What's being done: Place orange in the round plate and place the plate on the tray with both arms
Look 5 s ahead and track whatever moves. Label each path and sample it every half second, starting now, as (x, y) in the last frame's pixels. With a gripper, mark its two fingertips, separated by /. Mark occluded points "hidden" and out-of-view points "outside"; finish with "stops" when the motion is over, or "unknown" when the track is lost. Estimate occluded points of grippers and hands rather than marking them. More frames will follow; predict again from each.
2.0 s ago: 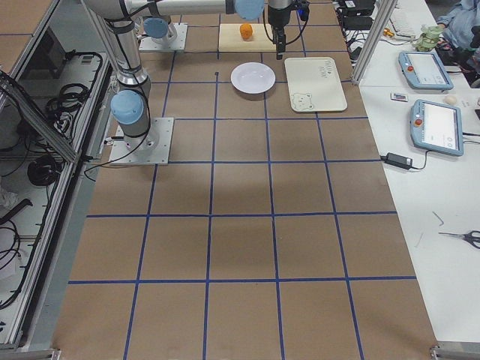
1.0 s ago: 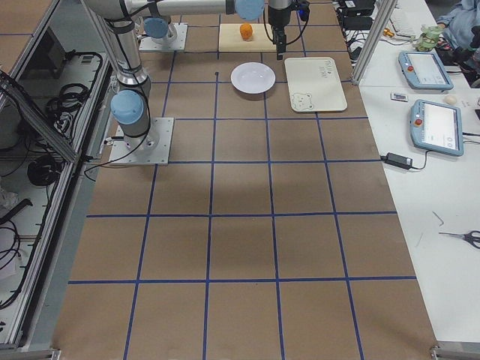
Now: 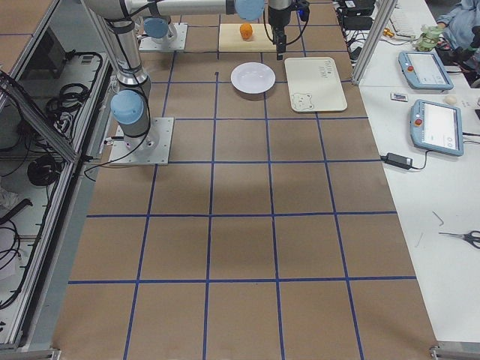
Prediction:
orange: (246, 31) (246, 31) (246, 31) (246, 31) (246, 31) (246, 31) (246, 31) (247, 30) (248, 28) (250, 26) (256, 38)
robot's left gripper: outside outside outside outside/(257, 6) (253, 13)/(255, 21) (251, 22)/(253, 30) (251, 26)/(253, 33) (248, 28)/(250, 35) (247, 28)/(249, 34) (254, 22)/(257, 28) (265, 22)/(269, 27)

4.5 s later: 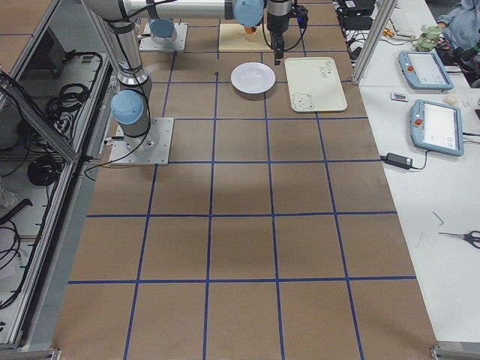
orange: (250, 26) (256, 38) (262, 49) (264, 60) (262, 69) (260, 78) stops
robot's left gripper: (254, 22)/(256, 28) (265, 21)/(269, 27) (267, 42)/(271, 48) (264, 58)/(268, 65) (257, 65)/(261, 72) (260, 58)/(266, 66) (272, 29)/(278, 38) outside outside outside outside
robot's right gripper: (274, 50)/(277, 65) (274, 50)/(277, 65) (274, 50)/(277, 65) (274, 50)/(277, 65) (274, 50)/(276, 65) (274, 50)/(276, 65) (275, 49)/(278, 65) (274, 63)/(275, 80) (263, 75)/(262, 92) (256, 77)/(255, 94) (254, 80)/(253, 96)

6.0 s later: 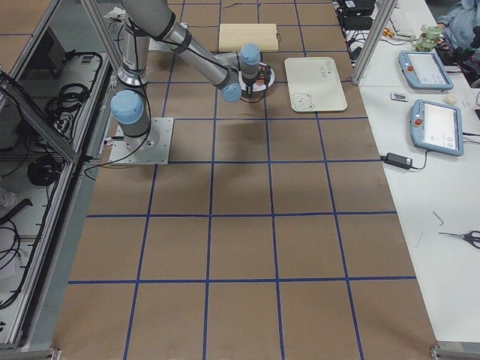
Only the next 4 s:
orange: (261, 75) (264, 72) (266, 69) (280, 61) (304, 56) (323, 62) (323, 70) stops
round white plate: (253, 77) (256, 74) (259, 71) (272, 63) (297, 58) (316, 64) (316, 72) stops
robot's right gripper: (250, 84)/(249, 94) (251, 86)/(251, 89) (256, 81)/(256, 82) (265, 73)/(265, 74) (298, 67)/(298, 68) (317, 79)/(317, 80) (313, 84)/(312, 88) (315, 77)/(312, 91) (305, 63)/(306, 79)

